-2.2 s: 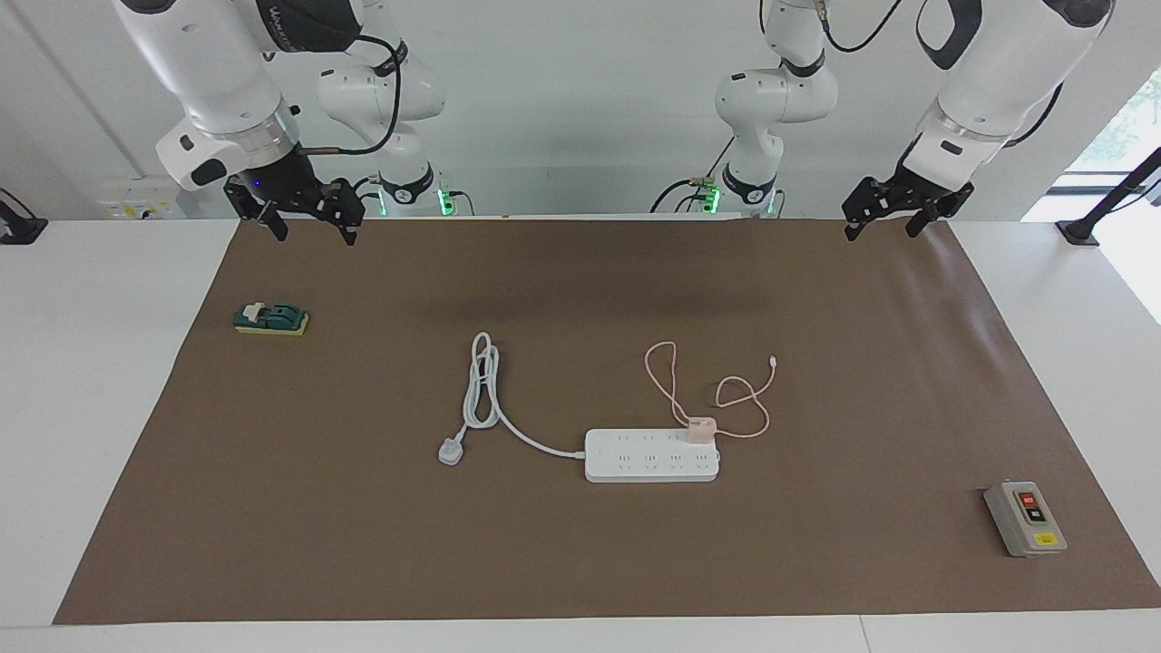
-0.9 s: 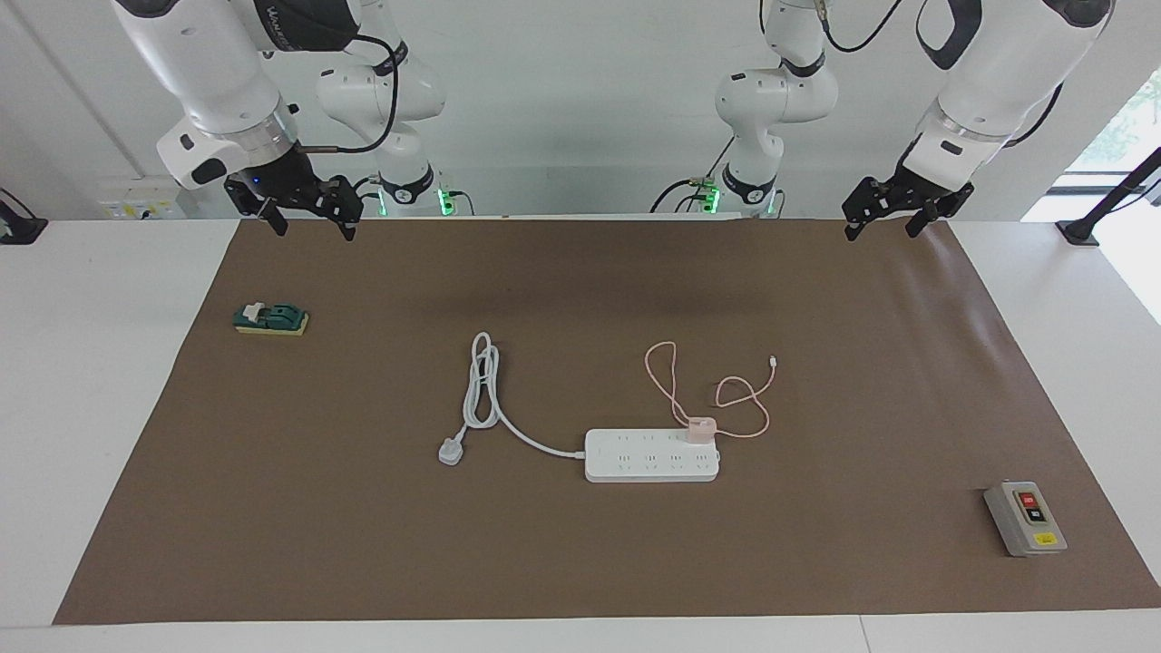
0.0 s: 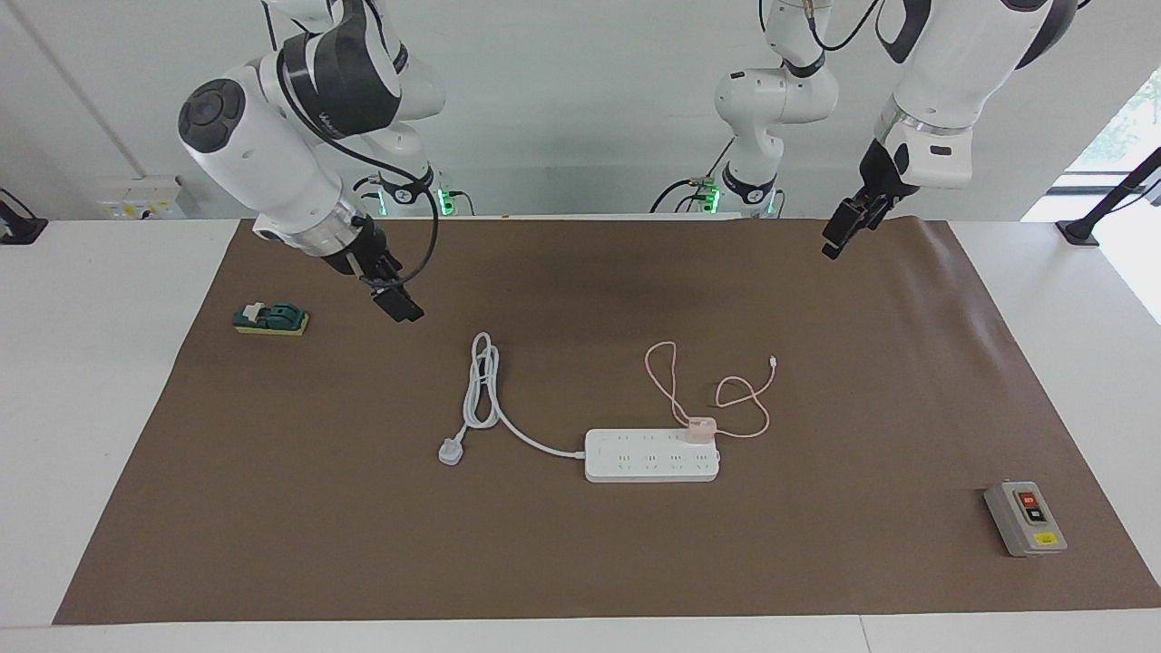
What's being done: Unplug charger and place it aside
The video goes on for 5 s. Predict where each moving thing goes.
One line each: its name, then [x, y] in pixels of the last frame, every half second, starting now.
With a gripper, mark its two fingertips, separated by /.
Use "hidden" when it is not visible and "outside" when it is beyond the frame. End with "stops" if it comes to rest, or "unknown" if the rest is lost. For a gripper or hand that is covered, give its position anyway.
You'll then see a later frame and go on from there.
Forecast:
robot's left gripper: [833, 252]/[870, 226] [777, 321]/[791, 279] [742, 402]/[739, 353] [734, 455]/[722, 404] [727, 456]/[715, 405] [718, 455]/[707, 406] [709, 450]/[700, 404] [699, 438]/[696, 420] stops
robot's right gripper: [393, 270]/[414, 312] [478, 306]/[478, 357] [513, 341]/[504, 393] [520, 352]/[512, 404] [523, 360]/[520, 410] [529, 351]/[532, 400] [527, 353]/[530, 401] [550, 353]/[558, 400] [559, 381]/[564, 427] [568, 408]/[570, 456] [588, 412]/[592, 459]

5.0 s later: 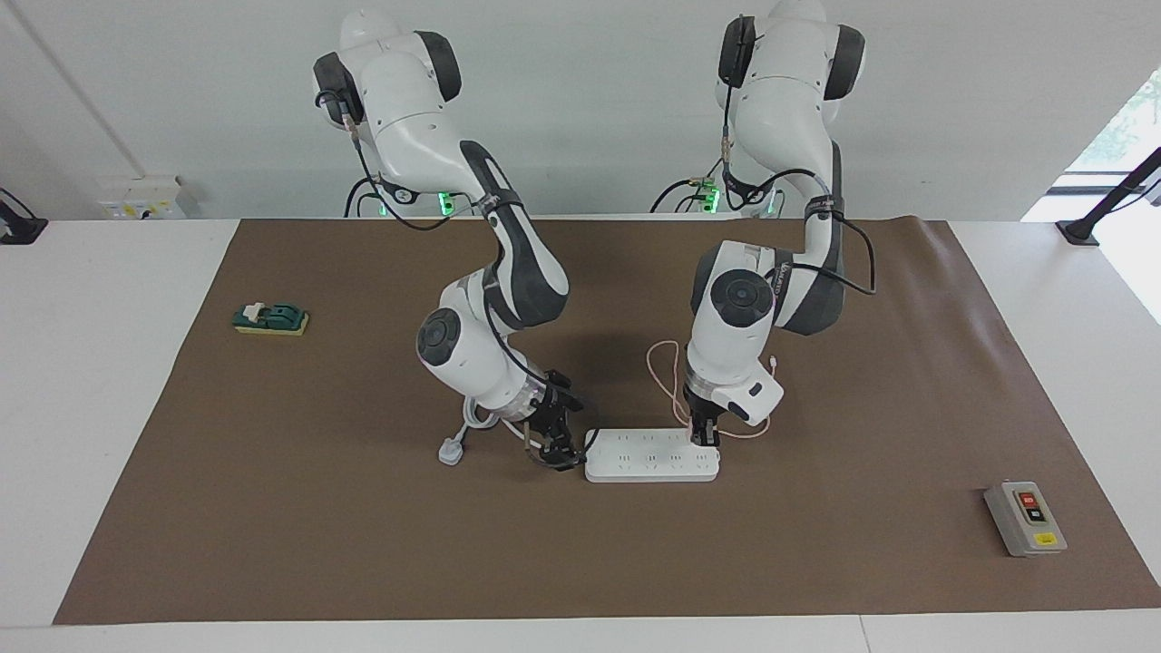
pink charger with cable: [700, 430] [700, 430] [700, 430] [700, 430] [700, 430] [700, 430] [700, 430] [711, 411] [727, 385] [734, 371] [765, 346]
robot's left gripper: [699, 438]/[697, 421] [699, 438]/[697, 421] [699, 438]/[697, 421] [699, 438]/[697, 421] [699, 437]/[697, 421] [699, 437]/[697, 421] [699, 437]/[697, 421] [699, 436]/[698, 419] [726, 381]/[726, 364] [724, 373]/[733, 360] [751, 343]/[767, 336]
robot's right gripper: [584, 412]/[588, 459] [595, 419]/[598, 464] [596, 420]/[601, 466] [595, 423]/[600, 467] stops

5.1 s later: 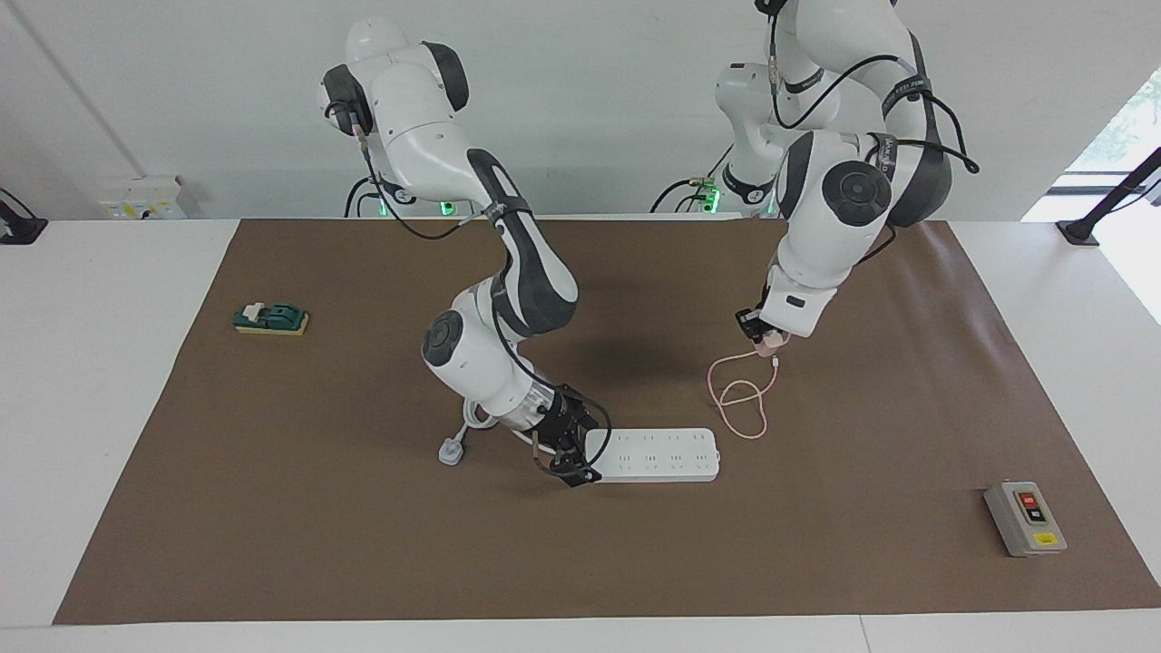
pink charger with cable: [771, 341] [777, 317] [796, 316] [806, 320] [818, 326] [827, 328] stops
robot's left gripper: [757, 338]/[774, 333] [766, 311]/[783, 309] [794, 312]/[810, 312] [793, 316]/[808, 316] [819, 312]/[859, 311] [838, 304]/[884, 302] [866, 263]/[916, 259] [875, 244]/[928, 239] [871, 263]/[926, 259] [858, 277]/[914, 275] [856, 278]/[912, 278]
robot's right gripper: [592, 429]/[595, 476] [542, 397]/[544, 447] [494, 354]/[505, 401] [402, 303]/[435, 341] [339, 281]/[389, 299] [277, 288]/[338, 285] [279, 255]/[341, 251] [272, 256]/[334, 252] [264, 250]/[327, 248] stops

